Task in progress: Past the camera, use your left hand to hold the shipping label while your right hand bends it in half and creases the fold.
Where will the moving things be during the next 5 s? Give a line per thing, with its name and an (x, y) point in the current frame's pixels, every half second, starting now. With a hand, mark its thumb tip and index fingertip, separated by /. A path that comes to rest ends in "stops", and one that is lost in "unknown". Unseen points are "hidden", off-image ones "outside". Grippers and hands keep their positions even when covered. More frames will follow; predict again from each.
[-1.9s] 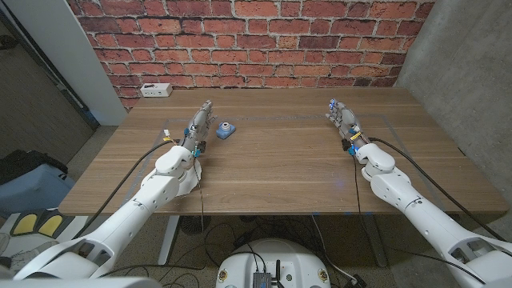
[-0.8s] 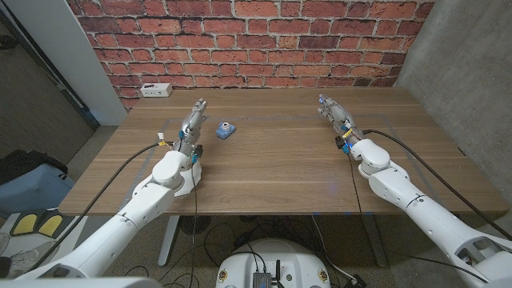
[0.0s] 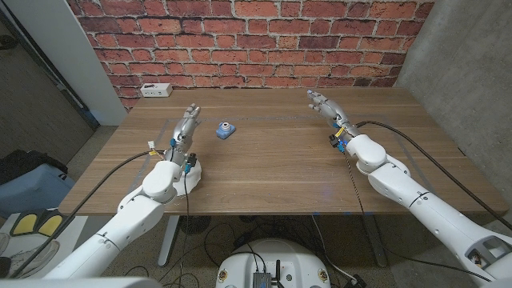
left robot hand: (198, 108)/(194, 104) (194, 112)/(190, 109) (190, 116)/(185, 113) (186, 119)/(181, 115) (180, 122)/(177, 119) (176, 126)/(172, 122) (173, 127)/(170, 123) (173, 127)/(170, 123) (173, 127)/(171, 124) (173, 129)/(170, 126) (168, 133)/(167, 130)
right robot hand: (310, 97)/(309, 92) (302, 96)/(300, 91) (293, 98)/(292, 92) (285, 101)/(284, 95) (276, 104)/(275, 97) (268, 108)/(266, 100) (259, 111)/(257, 101) (252, 115)/(248, 105) (246, 119)/(243, 108) (241, 125)/(237, 113) (236, 132)/(231, 119)

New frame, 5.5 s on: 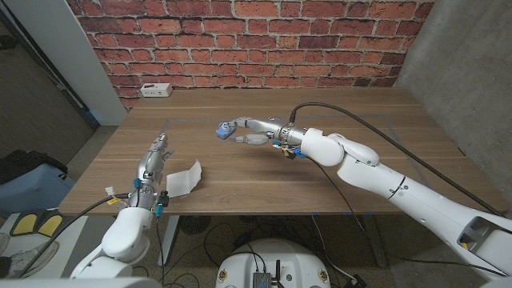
left robot hand: (164, 137)/(163, 134) (162, 141)/(161, 138) (160, 143)/(161, 140) (158, 148)/(159, 145) (156, 150)/(158, 147) (156, 150)/(158, 147) (157, 149)/(158, 146) stops
right robot hand: (230, 139)/(225, 126) (225, 146)/(218, 132) (220, 151)/(214, 138) (214, 157)/(207, 143) (210, 161)/(202, 148) (209, 164)/(200, 151) (206, 167)/(198, 156) (205, 170)/(196, 160) (203, 173)/(194, 163) stops

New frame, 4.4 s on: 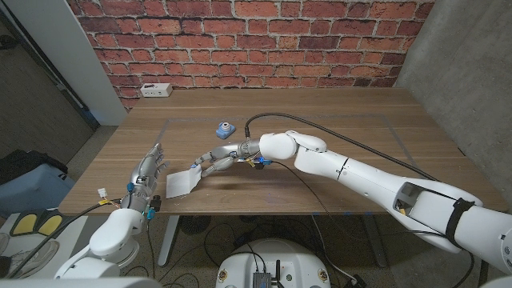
right robot hand: (202, 175)/(193, 166) (201, 174)/(193, 166) (201, 173)/(194, 165) (201, 171)/(194, 164) (201, 173)/(196, 168) (200, 175)/(197, 173) (196, 172)/(198, 175) (205, 163)/(205, 166) (211, 161)/(206, 157) (210, 162)/(201, 155) (206, 167)/(193, 163)

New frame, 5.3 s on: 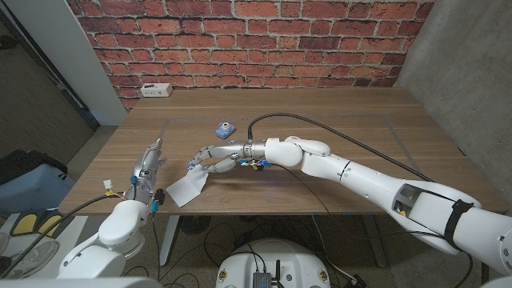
white paper shipping label: (188, 186) (188, 186) (187, 186) (191, 182) (192, 180) (192, 180) (193, 180) (194, 179) stops
left robot hand: (158, 142)/(160, 138) (153, 148)/(154, 147) (152, 152)/(154, 152) (151, 156)/(153, 156) (147, 168)/(157, 166) (144, 174)/(153, 170) (150, 176)/(160, 172) (154, 173)/(169, 169) (159, 165)/(177, 165) (163, 157)/(178, 163) (167, 154)/(174, 155)
right robot hand: (203, 170)/(189, 168) (203, 176)/(190, 173) (204, 182)/(198, 176) (207, 183)/(204, 179) (209, 182)/(206, 179) stops

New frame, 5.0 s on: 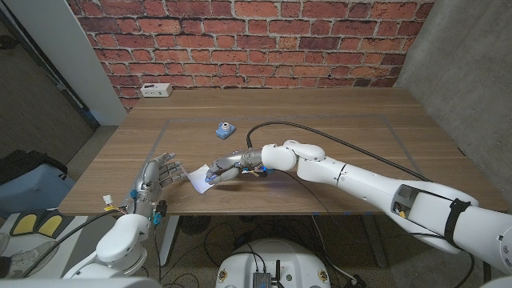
white paper shipping label: (198, 178) (200, 178) (203, 176) (204, 177) (206, 177) (208, 176) (210, 176) stops
left robot hand: (167, 154)/(174, 155) (167, 157)/(180, 165) (170, 161)/(182, 164) (176, 162)/(189, 167) (182, 162)/(194, 168) (188, 161)/(198, 167) (192, 160)/(200, 166) (187, 159)/(195, 162) (183, 157)/(189, 158) (183, 156)/(191, 153) (189, 156)/(195, 154)

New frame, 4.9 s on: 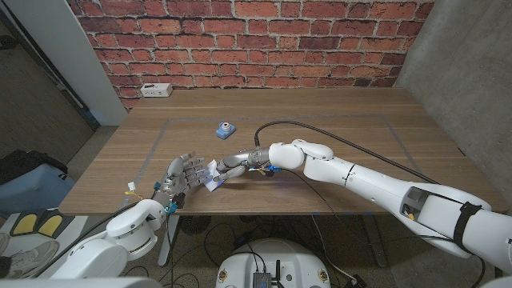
left robot hand: (190, 155)/(195, 154) (189, 158)/(192, 158) (181, 156)/(187, 154) (184, 154)/(191, 150) (186, 154)/(193, 153) (184, 154)/(191, 152) (181, 152)/(189, 150) (181, 151)/(190, 148) (182, 145)/(190, 141) (184, 133)/(190, 129) (187, 122)/(192, 119)
right robot hand: (214, 179)/(215, 177) (214, 179)/(215, 177) (214, 179)/(215, 177) (214, 179)/(215, 177) (214, 178)/(216, 177) (214, 178)/(216, 176) (216, 178)/(217, 172) (216, 167)/(213, 154) (220, 151)/(215, 139) (227, 133)/(223, 126) (236, 120)/(232, 115)

